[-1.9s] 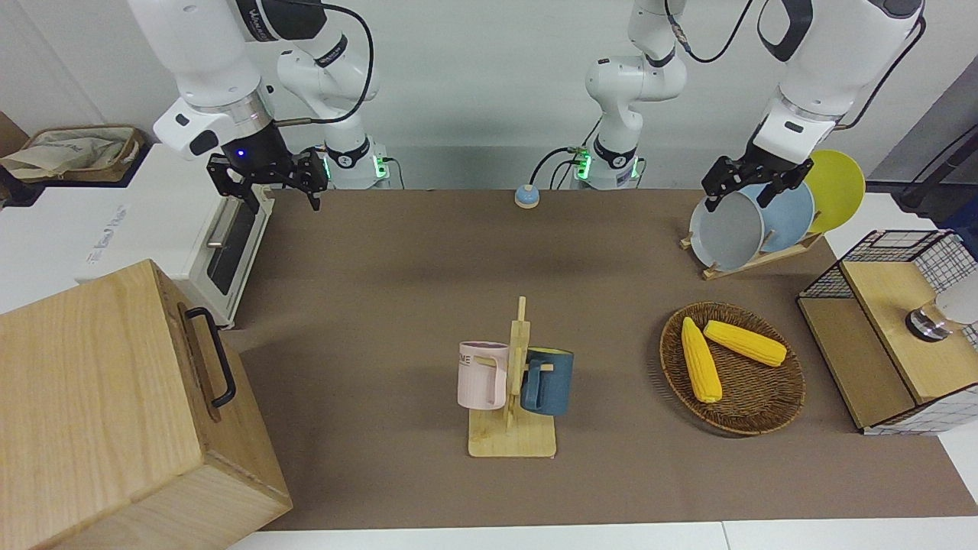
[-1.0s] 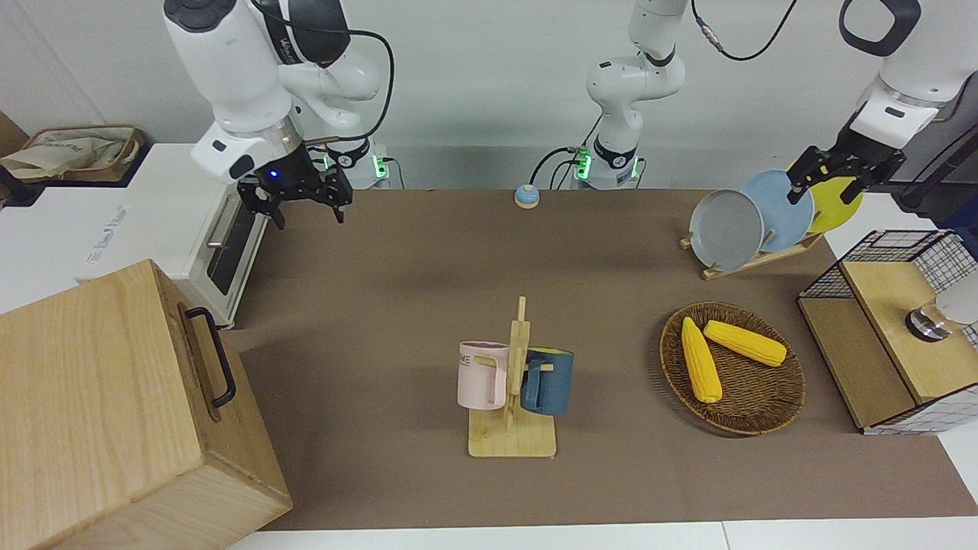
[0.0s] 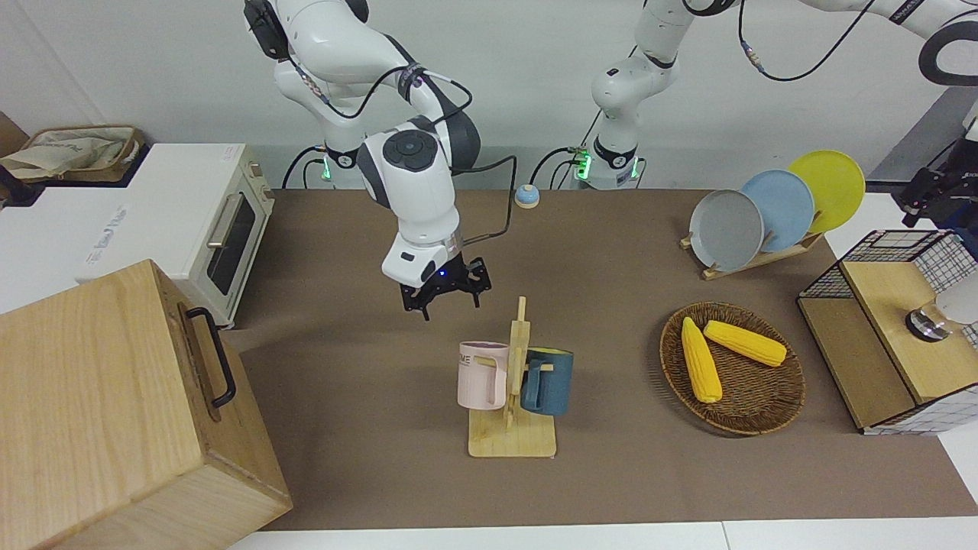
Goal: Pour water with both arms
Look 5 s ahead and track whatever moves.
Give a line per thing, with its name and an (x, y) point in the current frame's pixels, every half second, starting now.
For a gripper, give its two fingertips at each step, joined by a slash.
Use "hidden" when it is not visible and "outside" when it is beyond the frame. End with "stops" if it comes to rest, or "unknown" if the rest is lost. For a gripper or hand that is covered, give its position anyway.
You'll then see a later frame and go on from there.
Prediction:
pink mug: (483, 374) (481, 377) (480, 380) (478, 382) (468, 382) (453, 379) (427, 358) (421, 317) (481, 280) (539, 272) (562, 281)
white bottle with metal cap: (954, 307) (954, 307) (954, 307) (954, 307) (958, 308) (963, 306) (966, 282) (960, 243) (923, 217) (874, 199) (822, 200)
left gripper: (426, 319)/(477, 307) (434, 334)/(470, 324) (442, 350)/(463, 341) (449, 364)/(456, 358) (439, 365)/(446, 359) (425, 364)/(432, 358) (400, 341)/(408, 336) (395, 303)/(405, 298) (458, 269)/(468, 266) (518, 260)/(529, 258) (542, 270)/(553, 267)
right gripper: (908, 225)/(954, 226) (920, 252)/(961, 251) (933, 279)/(968, 276) (945, 304)/(975, 299) (957, 306)/(976, 297) (969, 306)/(976, 293) outside outside (917, 221)/(948, 208) (844, 215)/(891, 200) (794, 214)/(839, 200)

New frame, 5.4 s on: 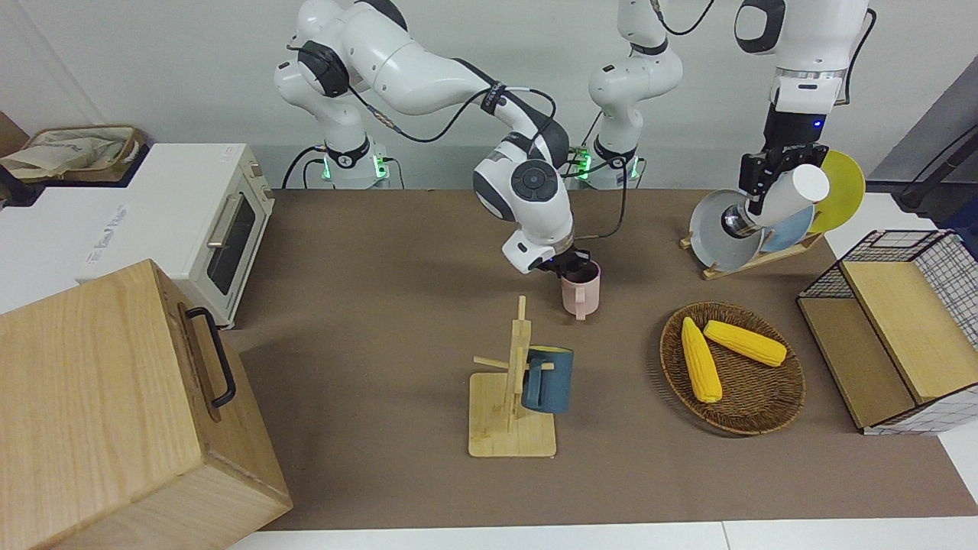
white bottle with metal cap: (781, 200) (781, 200) (766, 203) (725, 207) (675, 205) (626, 203) (579, 202) (576, 210) (581, 226) (582, 236) (583, 241)
left gripper: (561, 278)/(572, 273) (550, 279)/(584, 274) (521, 270)/(570, 269) (458, 248)/(509, 252) (382, 230)/(438, 233) (307, 212)/(366, 214) (260, 202)/(321, 203) stops
right gripper: (755, 214)/(798, 200) (755, 214)/(798, 200) (741, 216)/(785, 204) (701, 218)/(746, 210) (653, 213)/(696, 206) (605, 208)/(646, 202) (561, 205)/(601, 200) (556, 214)/(598, 210) (558, 232)/(601, 227) (557, 241)/(602, 235) (557, 243)/(603, 237)

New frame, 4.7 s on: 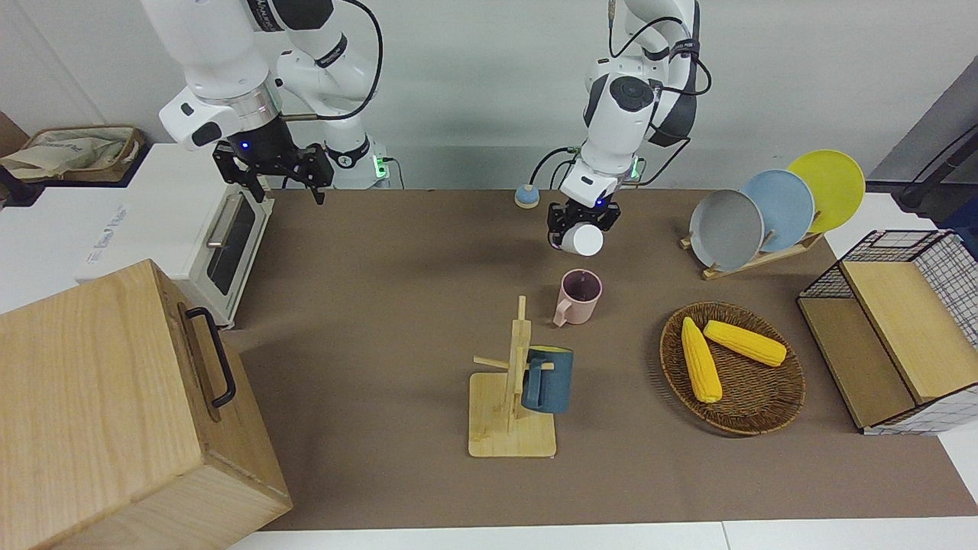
white bottle with metal cap: (582, 238) (584, 243) (585, 242) (589, 241) (590, 242) (589, 242) (587, 241) (587, 236) (587, 229) (598, 225) (656, 223)
right gripper: (556, 241)/(602, 235) (558, 244)/(604, 238) (559, 242)/(605, 236) (564, 241)/(609, 235) (566, 241)/(610, 235) (564, 240)/(609, 235) (563, 240)/(607, 234) (563, 237)/(607, 231) (564, 234)/(608, 228) (574, 233)/(619, 226) (632, 234)/(677, 224)

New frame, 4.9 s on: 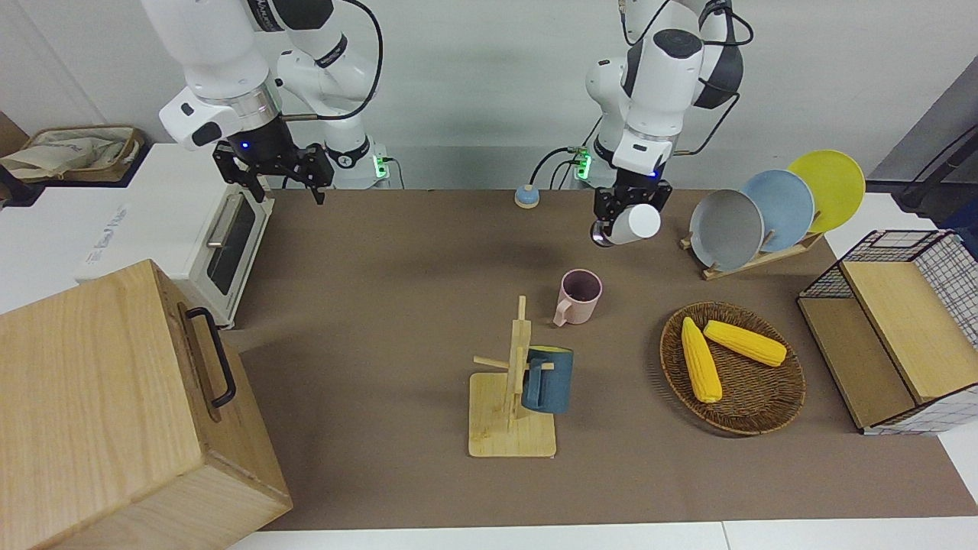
white bottle with metal cap: (628, 225) (731, 217) (849, 216) (943, 247) (964, 293) (968, 304) (962, 306) (956, 308) stops
right gripper: (605, 235)/(649, 226) (707, 231)/(753, 219) (822, 231)/(869, 215) (926, 256)/(959, 239) (970, 289)/(976, 277) outside outside (952, 313)/(976, 301) (953, 307)/(976, 299) (951, 294)/(976, 288) (940, 273)/(974, 269)

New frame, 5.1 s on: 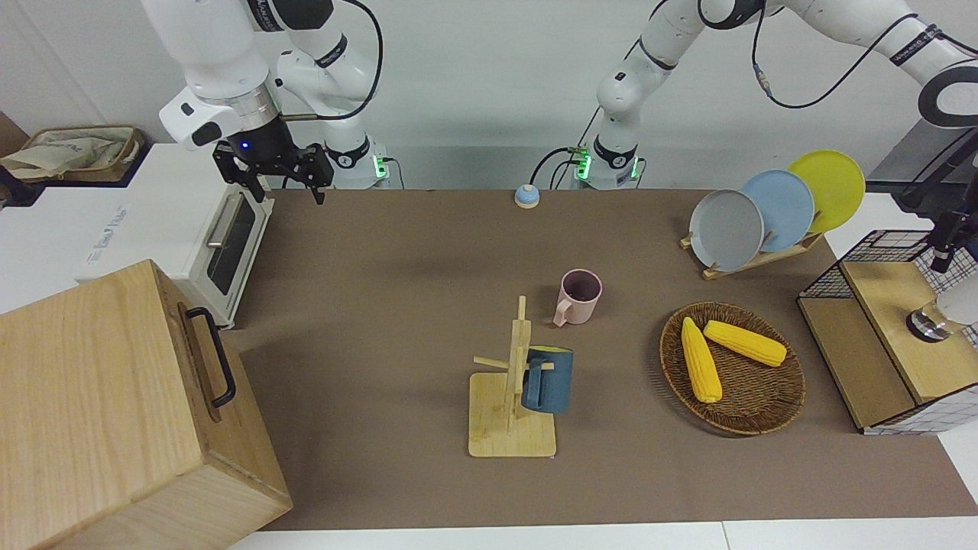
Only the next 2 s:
right gripper: (938, 270)/(973, 266) (915, 235)/(960, 236) (888, 223)/(935, 226) (847, 222)/(899, 224) (822, 222)/(877, 223)

